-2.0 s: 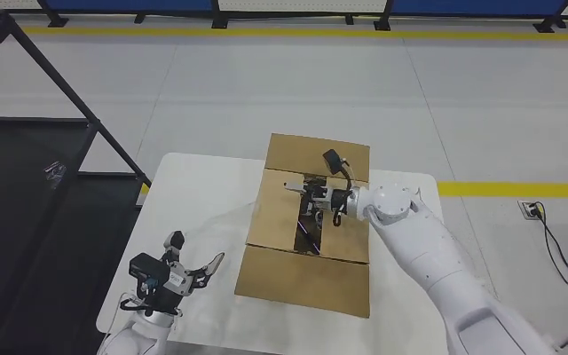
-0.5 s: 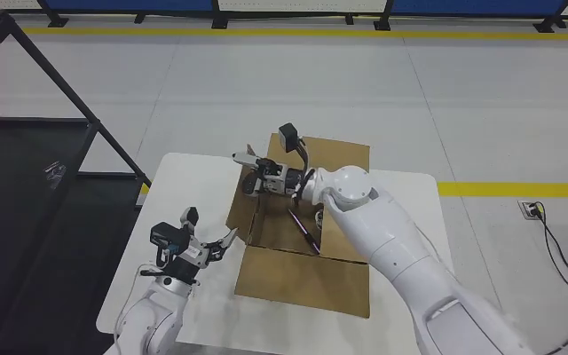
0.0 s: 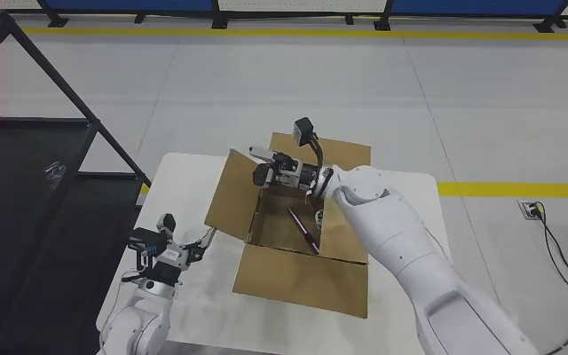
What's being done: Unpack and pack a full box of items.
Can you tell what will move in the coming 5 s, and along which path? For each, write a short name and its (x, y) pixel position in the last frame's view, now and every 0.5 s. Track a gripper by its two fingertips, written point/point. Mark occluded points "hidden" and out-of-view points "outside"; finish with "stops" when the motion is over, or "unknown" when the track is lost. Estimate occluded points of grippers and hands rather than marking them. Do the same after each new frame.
robot's left gripper: (164, 215)/(216, 229) (160, 221)/(211, 232) (162, 221)/(213, 233) (166, 219)/(218, 234) (179, 217)/(231, 239) (168, 214)/(221, 231) (165, 207)/(216, 218) (167, 215)/(215, 223) (170, 216)/(217, 224) (164, 212)/(213, 221) (167, 188)/(225, 207)
robot's right gripper: (252, 148)/(255, 175) (276, 136)/(274, 163) (294, 151)/(310, 170) (283, 172)/(301, 190) (251, 154)/(265, 182) (222, 148)/(241, 177) (223, 154)/(240, 181) (263, 139)/(262, 161) (285, 139)/(284, 161) (291, 135)/(286, 154) (349, 147)/(327, 151)

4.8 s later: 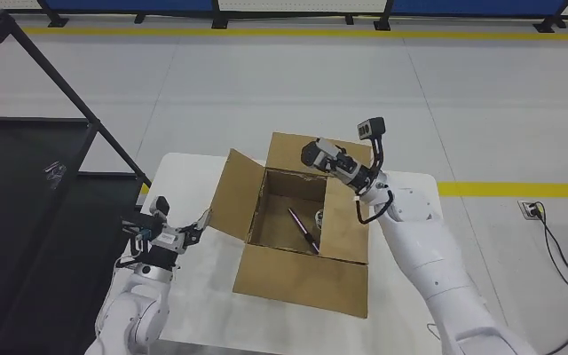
robot's left gripper: (157, 198)/(212, 211) (220, 186)/(272, 216) (276, 200)/(317, 232) (285, 212)/(322, 237) (309, 224)/(339, 233) (325, 225)/(347, 230) (335, 217)/(354, 223) (359, 212)/(384, 220) (379, 215)/(410, 225) (379, 224)/(414, 231) (376, 217)/(413, 219)
robot's right gripper: (320, 140)/(304, 150) (396, 155)/(365, 156) (419, 156)/(389, 161) (427, 149)/(392, 154) (445, 160)/(406, 163) (449, 164)/(408, 166) (453, 165)/(410, 166) (512, 184)/(451, 170) (558, 210)/(491, 187) outside/(501, 191) (566, 213)/(500, 190)

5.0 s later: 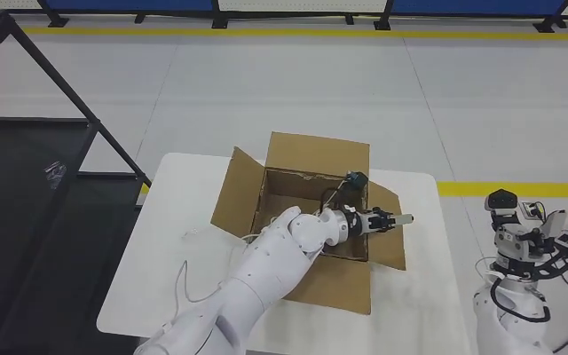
short metal cylinder: hidden hidden (332, 233) (332, 233) (332, 233) (332, 233) (333, 232) (344, 207) (407, 187) (436, 207) (427, 223)
robot's left gripper: (376, 217)/(413, 219) (381, 211)/(416, 215) (356, 169)/(377, 174) (295, 156)/(310, 170) (240, 183)/(250, 204) (220, 189)/(224, 211) stops
robot's right gripper: (566, 213)/(500, 190) outside/(502, 186) (505, 179)/(465, 165) (419, 172)/(409, 166) (325, 219)/(355, 193) (313, 241)/(349, 213) (321, 236)/(343, 221) (328, 221)/(338, 215) (419, 165)/(436, 164) (434, 211)/(448, 211) (423, 220)/(437, 221)

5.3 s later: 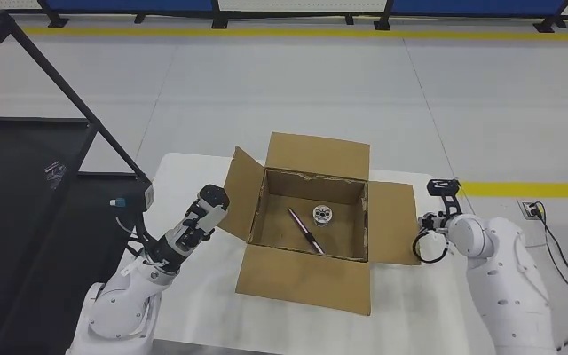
round metal coupling: (322, 216) (322, 216) (322, 216) (322, 216) (322, 215) (322, 189) (365, 189) (397, 200) (437, 236) (442, 257) (427, 260)
robot's left gripper: (220, 189)/(222, 210) (220, 189)/(222, 210) (206, 192)/(211, 211) (195, 194)/(198, 212) stops
robot's right gripper: (417, 219)/(441, 220) (438, 172)/(497, 180) (321, 224)/(362, 192) (302, 228)/(339, 204) (308, 221)/(334, 208) (304, 194)/(318, 187) (362, 193)/(383, 186) (363, 195)/(384, 188) (447, 242)/(470, 242) (426, 257)/(445, 257) (414, 258)/(435, 256)

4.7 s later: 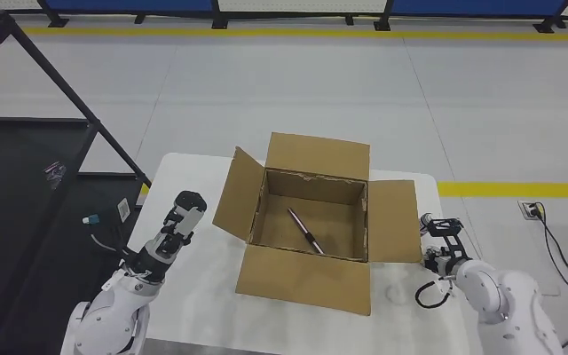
round metal coupling: (432, 257) (424, 261) (421, 263) (421, 263) hidden (421, 263) stops
long metal rod: (307, 233) (307, 233) (307, 233) (307, 233) (307, 233) (307, 233) (307, 233) (307, 233) (306, 233) (308, 230) (304, 216)
robot's left gripper: (195, 194)/(198, 212) (195, 194)/(198, 212) (195, 194)/(198, 212) (195, 194)/(198, 212) (158, 202)/(162, 208) stops
robot's right gripper: (420, 256)/(439, 255) (411, 259)/(435, 257) (419, 245)/(470, 247) (383, 200)/(437, 189) (291, 229)/(330, 202) (288, 238)/(326, 212) (287, 240)/(326, 218) (296, 239)/(316, 228) (303, 239)/(312, 234) (305, 234)/(307, 233) (299, 215)/(301, 214)

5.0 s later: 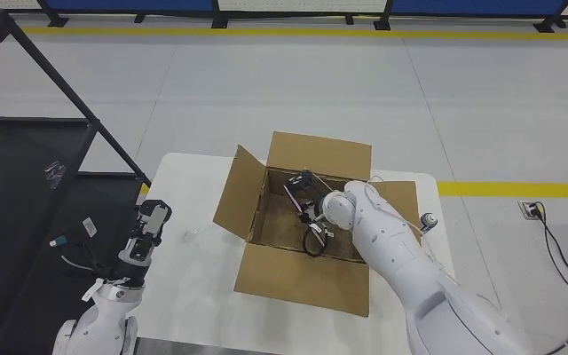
cardboard box: (310, 218) (309, 218) (309, 218) (309, 217) (306, 217) (303, 216) stops
long metal rod: (304, 216) (353, 220) (401, 224) (450, 228) (432, 215) (414, 202) (427, 211) (424, 241) (411, 267) (397, 281) (394, 282)
robot's left gripper: (158, 202)/(161, 209) (158, 202)/(161, 209) (158, 202)/(161, 209) (158, 202)/(161, 209) (158, 202)/(161, 209) (158, 202)/(161, 209) (158, 202)/(161, 209) (156, 201)/(160, 206) (154, 197)/(159, 199) stops
robot's right gripper: (299, 215)/(301, 214) (314, 215)/(316, 214) (400, 196)/(403, 196) (447, 224)/(449, 224) (428, 205)/(430, 205) (411, 195)/(414, 195) (412, 196)/(414, 196) (425, 239)/(427, 240) (404, 264)/(406, 264) (390, 270)/(392, 270) (385, 271)/(396, 272)

